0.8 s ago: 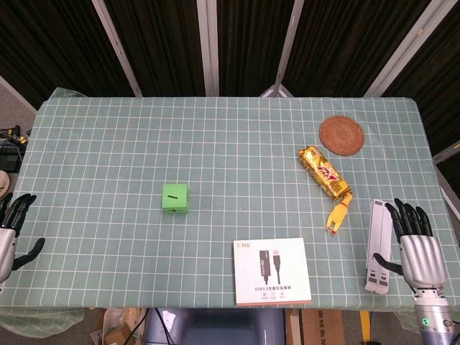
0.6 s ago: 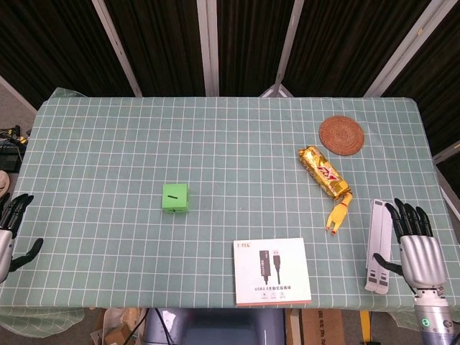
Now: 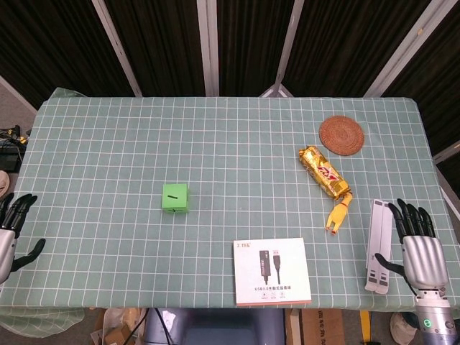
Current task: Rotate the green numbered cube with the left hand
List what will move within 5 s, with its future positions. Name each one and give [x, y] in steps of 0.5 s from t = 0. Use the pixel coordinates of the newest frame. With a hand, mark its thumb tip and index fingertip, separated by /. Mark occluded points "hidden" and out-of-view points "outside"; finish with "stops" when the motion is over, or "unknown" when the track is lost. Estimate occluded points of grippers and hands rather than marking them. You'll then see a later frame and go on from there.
green numbered cube: [175, 198] [175, 198] [175, 198] [175, 198] [177, 198] [180, 198] [186, 198] [192, 197] [197, 193] [197, 187] [196, 181]
left robot hand: [43, 240]/[36, 197] [61, 226]/[63, 185] [93, 217]/[107, 190] [127, 225]/[144, 203] [141, 226]/[156, 205] [153, 227]/[167, 206] [164, 229]/[179, 208] [175, 228]/[190, 207] [186, 225]/[200, 203] [192, 218]/[205, 196] [195, 209]/[206, 187]
right robot hand: [377, 255]/[390, 204] [378, 255]/[392, 204] [377, 254]/[390, 203] [376, 254]/[389, 203] [378, 253]/[392, 202] [380, 252]/[395, 202] stops

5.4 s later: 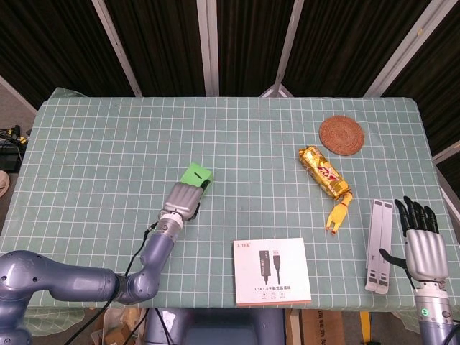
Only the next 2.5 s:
left robot hand: [198, 203]/[208, 181] [197, 199]/[206, 176] [197, 196]/[205, 172] [198, 192]/[205, 168] [186, 193]/[191, 164] [163, 199]/[165, 160]

